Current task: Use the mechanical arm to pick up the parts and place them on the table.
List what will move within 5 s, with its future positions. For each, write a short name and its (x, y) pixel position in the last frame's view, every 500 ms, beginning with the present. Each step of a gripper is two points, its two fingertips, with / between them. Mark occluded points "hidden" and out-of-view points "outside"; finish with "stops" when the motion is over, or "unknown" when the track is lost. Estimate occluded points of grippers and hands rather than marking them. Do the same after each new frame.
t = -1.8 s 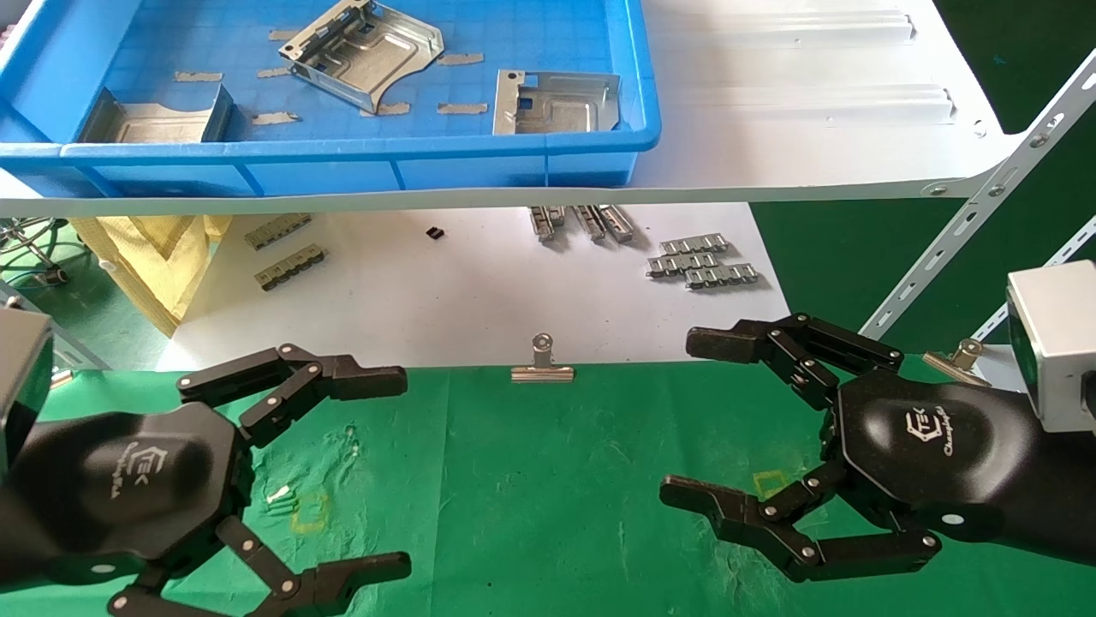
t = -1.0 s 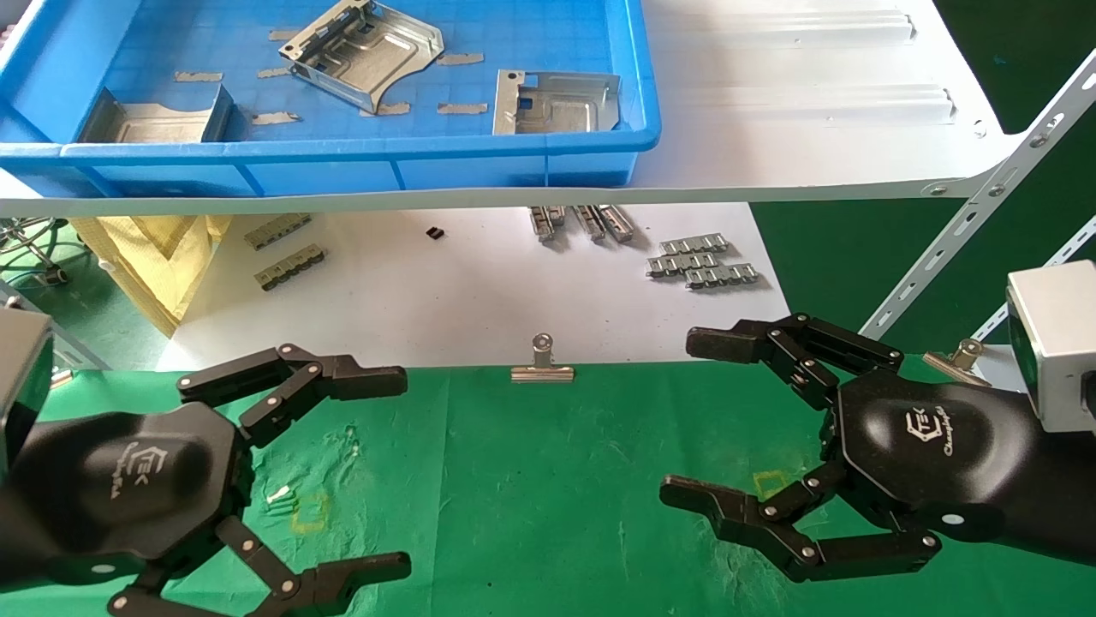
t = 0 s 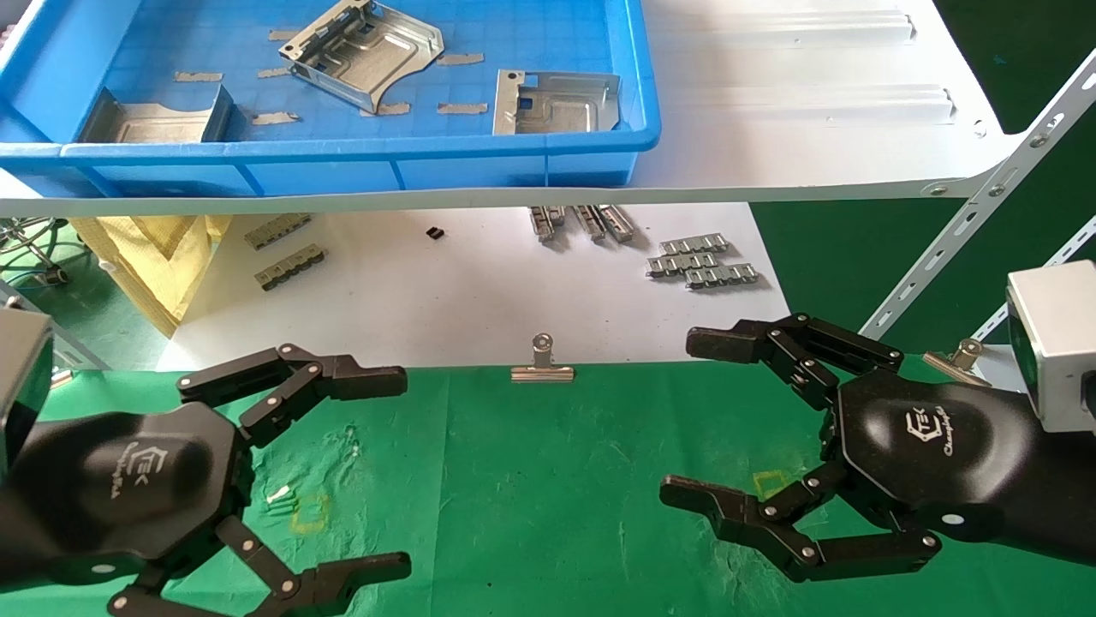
robot's left gripper: (405, 542)/(401, 389) (405, 542)/(401, 389) (405, 542)/(401, 389) (405, 542)/(401, 389) (405, 542)/(401, 389) (405, 542)/(401, 389) (408, 478)/(399, 336) (408, 30)/outside outside (355, 28)/outside (329, 19)/outside
robot's right gripper: (673, 483)/(687, 334) (673, 483)/(687, 334) (673, 483)/(687, 334) (673, 482)/(687, 334) (665, 469)/(678, 341) (652, 436)/(661, 362) (648, 407)/(651, 386) stops

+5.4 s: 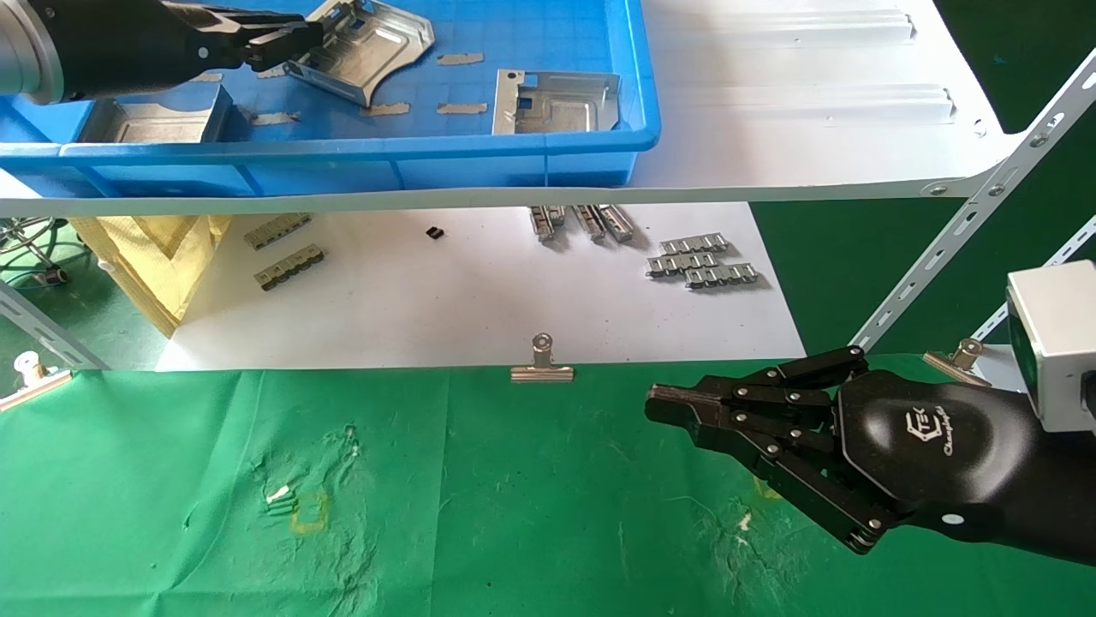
silver stamped metal bracket: (358, 50) (361, 94) (363, 139) (344, 317) (330, 400) (316, 482) (313, 499) stops
robot's left gripper: (322, 17)/(305, 8) outside (323, 24)/(316, 11) (320, 290)/(318, 276) (300, 441)/(302, 428) (302, 447)/(304, 431) (326, 409)/(321, 374) (331, 416)/(318, 351) (356, 423)/(340, 339) (380, 431)/(363, 336) (395, 462)/(382, 348)
robot's right gripper: (649, 400)/(650, 392) (648, 407)/(651, 385) (652, 438)/(662, 361) (666, 471)/(680, 340) (673, 482)/(687, 334) stops

